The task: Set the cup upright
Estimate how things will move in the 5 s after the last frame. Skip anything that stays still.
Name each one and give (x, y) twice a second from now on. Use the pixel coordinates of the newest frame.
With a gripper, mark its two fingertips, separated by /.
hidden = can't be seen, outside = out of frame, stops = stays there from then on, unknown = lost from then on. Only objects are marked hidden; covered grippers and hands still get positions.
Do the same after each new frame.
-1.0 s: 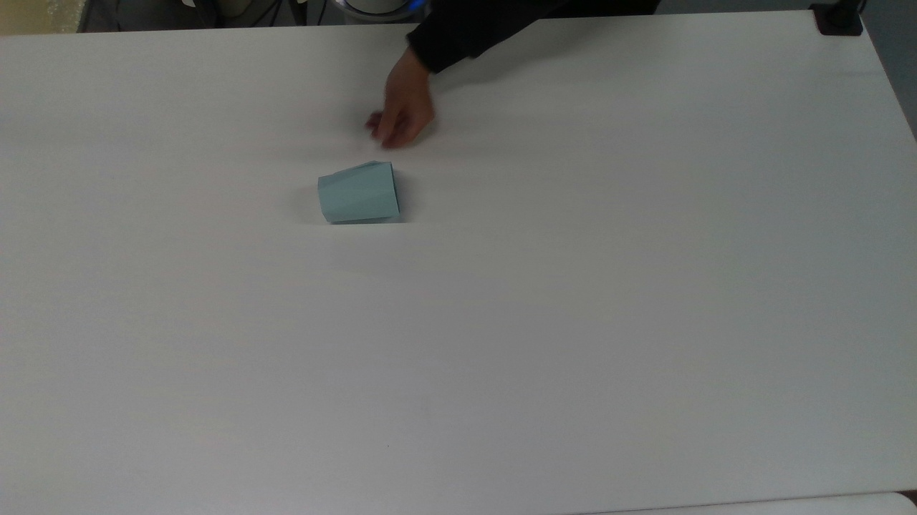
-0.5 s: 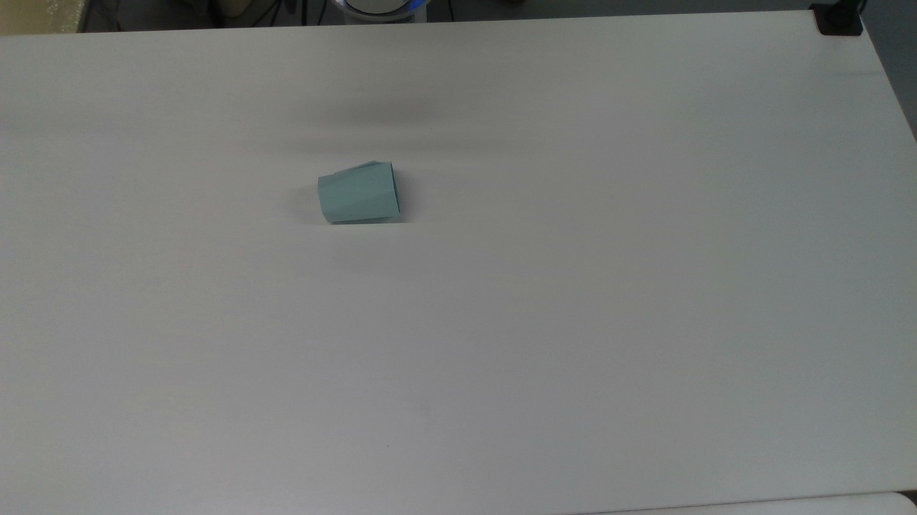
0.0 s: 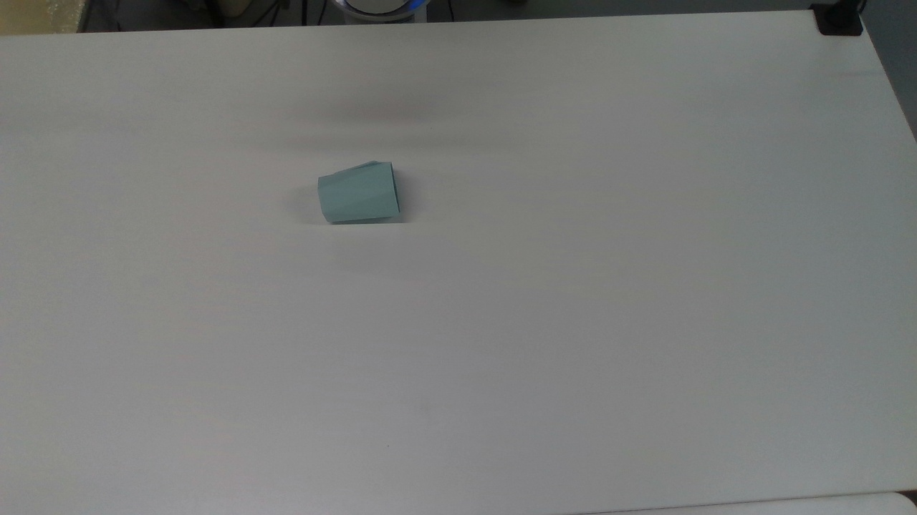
teal faceted cup: (360, 193) (360, 193) (360, 193) (360, 193) (360, 193) (360, 193) (359, 194) (358, 197) (360, 197) (405, 176) (413, 171)
black robot gripper: outside (278, 27)/(368, 43) (355, 87)/(426, 112) (382, 121)/(436, 147) (379, 155)/(425, 178) (357, 160)/(398, 182) (352, 170)/(376, 183) (354, 184)/(363, 189) (355, 186)/(362, 190) (383, 164)/(392, 167) (385, 163)/(393, 164)

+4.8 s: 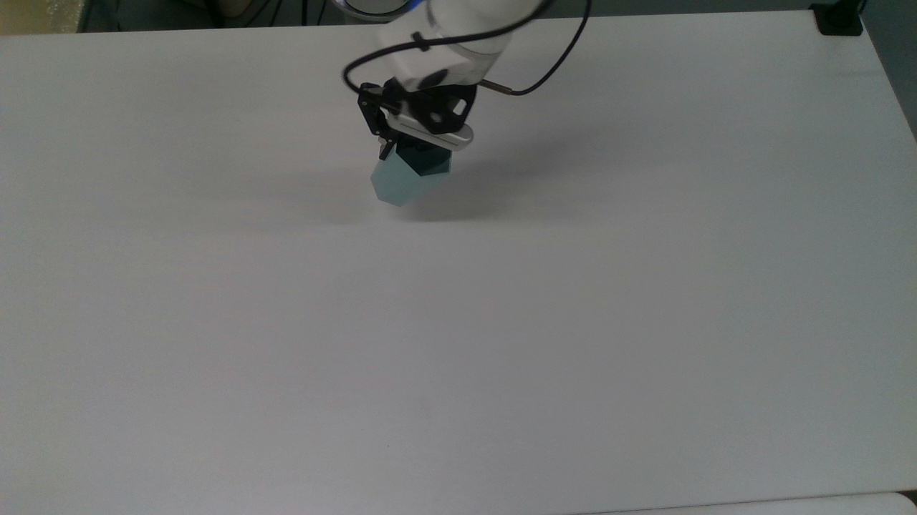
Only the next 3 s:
teal faceted cup: (411, 169) (415, 174) (394, 198) (391, 205) stops
black robot gripper: (383, 157)/(391, 160) (389, 172)/(397, 171) (366, 198)/(373, 197) (354, 198)/(373, 200) (341, 188)/(380, 195) (316, 163)/(385, 173) (295, 146)/(370, 156)

